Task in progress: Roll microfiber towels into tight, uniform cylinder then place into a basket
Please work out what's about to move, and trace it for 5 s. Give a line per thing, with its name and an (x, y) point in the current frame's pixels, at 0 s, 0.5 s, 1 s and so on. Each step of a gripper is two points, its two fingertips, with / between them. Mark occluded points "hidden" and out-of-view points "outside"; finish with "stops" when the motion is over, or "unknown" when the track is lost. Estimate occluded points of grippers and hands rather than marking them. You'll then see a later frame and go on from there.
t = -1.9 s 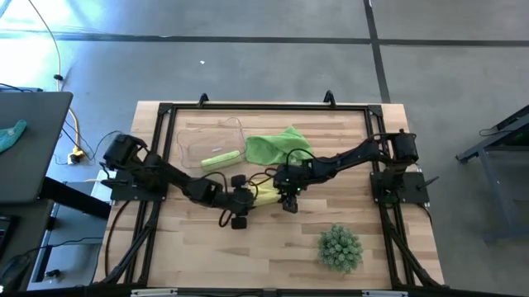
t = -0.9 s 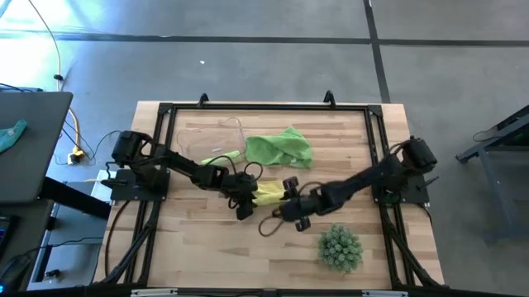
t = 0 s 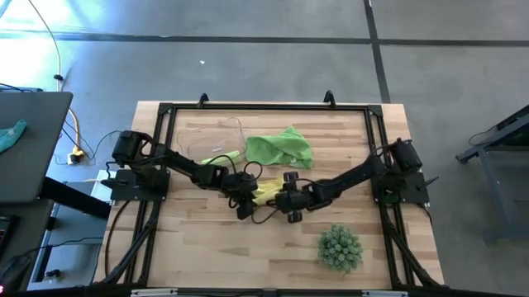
robot's left gripper: (254, 199)/(256, 205) (258, 195)/(257, 203) (257, 190)/(257, 198) (255, 195)/(257, 201) (257, 195)/(258, 200) (258, 195)/(258, 200) (261, 196)/(259, 204) (258, 189)/(258, 196) stops

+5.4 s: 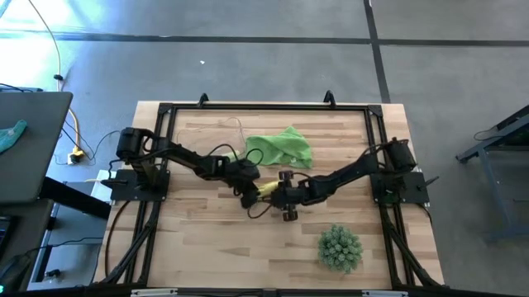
yellow microfiber towel: (265, 190) (265, 188) (265, 186) (264, 185) (264, 185) (259, 172) (231, 133) (218, 131) (219, 144) (219, 151) (219, 152)
robot's left gripper: (259, 192)/(260, 194) (260, 186)/(260, 194) (263, 187)/(263, 195) (262, 185)/(263, 190) (264, 189)/(264, 190) (263, 174)/(263, 174) (225, 128)/(225, 128) (219, 131)/(219, 131) (221, 143)/(221, 143) (221, 147)/(222, 149) (219, 153)/(220, 160)
robot's right gripper: (276, 198)/(276, 189) (276, 199)/(276, 191) (272, 199)/(272, 192) (284, 202)/(284, 194) (296, 207)/(295, 198) (300, 206)/(299, 197) (299, 199)/(298, 190) (299, 193)/(298, 184) (299, 193)/(298, 184) (299, 192)/(298, 183) (302, 183)/(303, 174)

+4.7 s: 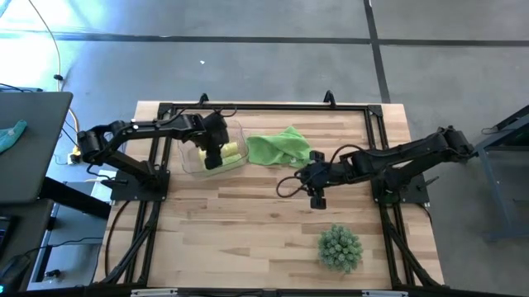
green microfiber towel: (279, 148) (279, 148) (279, 148) (279, 148) (277, 152) (277, 182) (275, 184) (273, 178) (272, 177) (273, 196) (255, 205)
robot's left gripper: (220, 148)/(221, 153) (224, 154)/(225, 161) (226, 179)/(228, 185) (240, 205)/(239, 213) (243, 221)/(241, 228) (259, 203)/(259, 211) (269, 190)/(270, 198) (272, 185)/(275, 196) (274, 184)/(276, 190) (255, 218)/(255, 218) (224, 216)/(224, 216)
robot's right gripper: (299, 188)/(299, 179) (300, 174)/(301, 166) (301, 159)/(305, 152) (303, 158)/(308, 152) (295, 164)/(295, 163) (286, 173)/(286, 173) (283, 171)/(283, 171) (280, 164)/(280, 164) (278, 163)/(278, 163) (285, 180)/(286, 172) (269, 206)/(267, 198)

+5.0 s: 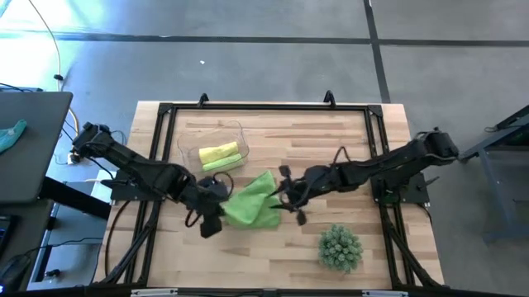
green microfiber towel: (255, 205) (260, 195) (259, 191) (259, 186) (260, 186) (261, 186) (262, 186) (261, 185) (260, 185) (268, 200) (273, 210)
robot's left gripper: (224, 216)/(224, 216) (243, 178)/(243, 178) (249, 169)/(249, 169) (249, 173)/(249, 174) (252, 176)/(252, 176) (254, 173)/(254, 173) (257, 173)/(257, 173) (257, 168)/(257, 168) (256, 169)/(256, 169) (244, 178)/(244, 178) (243, 200)/(243, 202)
robot's right gripper: (269, 206)/(267, 198) (281, 224)/(278, 217) (266, 211)/(266, 204) (267, 191)/(268, 184) (266, 200)/(269, 193) (270, 198)/(275, 192) (271, 184)/(276, 179) (274, 180)/(279, 176) (277, 180)/(278, 179) (284, 196)/(284, 196) (297, 223)/(297, 223)

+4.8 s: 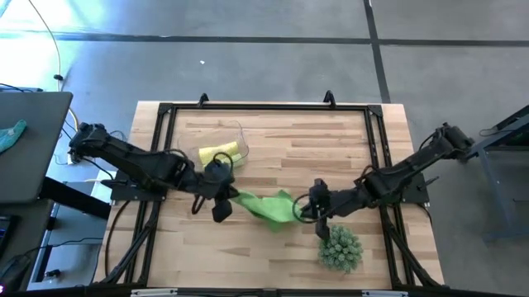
green microfiber towel: (273, 209) (275, 212) (277, 214) (278, 213) (278, 212) (276, 212) (276, 210) (275, 196) (274, 169) (276, 157) (270, 171)
robot's left gripper: (239, 194)/(240, 195) (243, 195)/(244, 201) (264, 211)/(263, 219) (266, 217)/(265, 226) (253, 210)/(253, 218) (247, 210)/(247, 213) (250, 204)/(250, 205) (244, 178)/(244, 178) (241, 134)/(241, 134) (247, 149)/(247, 149) (237, 148)/(237, 148)
robot's right gripper: (296, 213)/(296, 213) (296, 224)/(296, 224) (293, 218)/(293, 218) (293, 211)/(293, 211) (293, 209)/(293, 209) (293, 208)/(293, 208) (293, 205)/(293, 205) (306, 186)/(306, 186) (312, 139)/(312, 139) (310, 146)/(310, 146) (306, 148)/(306, 148)

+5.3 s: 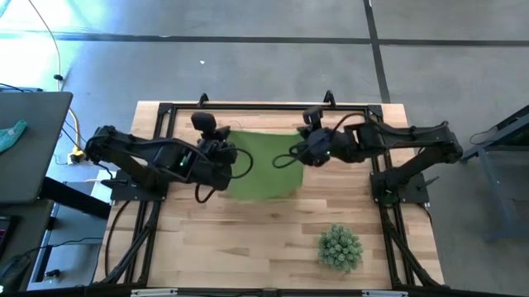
green microfiber towel: (264, 164) (266, 157) (274, 206) (276, 216) (276, 215) (277, 214) (277, 213) (278, 212) (277, 209) stops
robot's left gripper: (229, 127)/(229, 127) (235, 156)/(235, 156) (246, 238)/(246, 238) (246, 241)/(246, 241) (246, 219)/(246, 219) (242, 216)/(242, 216) (246, 207)/(246, 207) (243, 203)/(243, 203) (242, 192)/(242, 192) (243, 183)/(243, 183) (244, 181)/(244, 181)
robot's right gripper: (298, 129)/(298, 129) (297, 151)/(297, 151) (308, 234)/(308, 234) (310, 236)/(310, 236) (304, 219)/(304, 219) (303, 219)/(303, 219) (302, 210)/(302, 210) (298, 201)/(298, 201) (298, 191)/(298, 191) (298, 184)/(298, 184) (297, 182)/(297, 182)

